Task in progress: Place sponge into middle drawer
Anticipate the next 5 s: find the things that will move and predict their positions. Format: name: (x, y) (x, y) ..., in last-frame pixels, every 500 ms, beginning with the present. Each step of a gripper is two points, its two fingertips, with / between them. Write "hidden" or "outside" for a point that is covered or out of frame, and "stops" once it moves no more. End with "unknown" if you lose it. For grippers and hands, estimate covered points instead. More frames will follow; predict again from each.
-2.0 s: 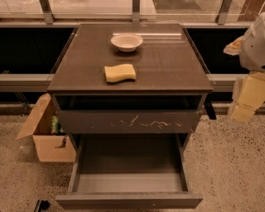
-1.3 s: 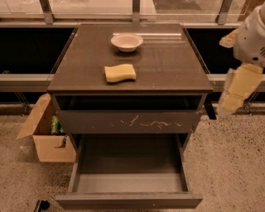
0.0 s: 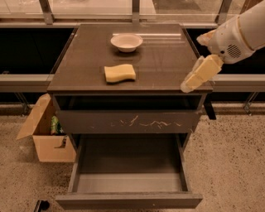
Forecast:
robot gripper: (184, 89)/(198, 39) (169, 88)/(182, 40) (151, 84)/(165, 41) (143, 83)/(159, 42) (132, 83)/(149, 45) (132, 83)/(148, 45) (128, 84)/(144, 46) (125, 85)/(140, 48) (122, 86)/(137, 51) (120, 81)/(129, 58) (121, 76)/(127, 61)

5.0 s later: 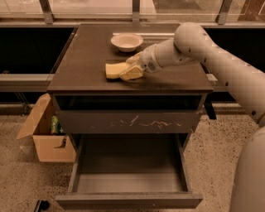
yellow sponge: (120, 70) (122, 64) (123, 65) (122, 77) (123, 99) (125, 111) (132, 129) (138, 149) (141, 163) stops
robot gripper: (121, 76)/(127, 61) (124, 70)/(129, 56) (125, 72)/(129, 57) (125, 83)/(129, 67) (127, 106)/(129, 88) (129, 117)/(131, 99) (135, 136)/(137, 118) (140, 155)/(142, 138) (143, 168)/(145, 152) stops

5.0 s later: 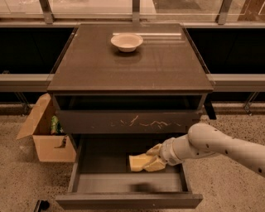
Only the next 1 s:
yellow sponge: (142, 162) (147, 167) (152, 172)
robot gripper: (145, 167)/(147, 153) (146, 171)/(151, 151) (148, 174)/(156, 149)

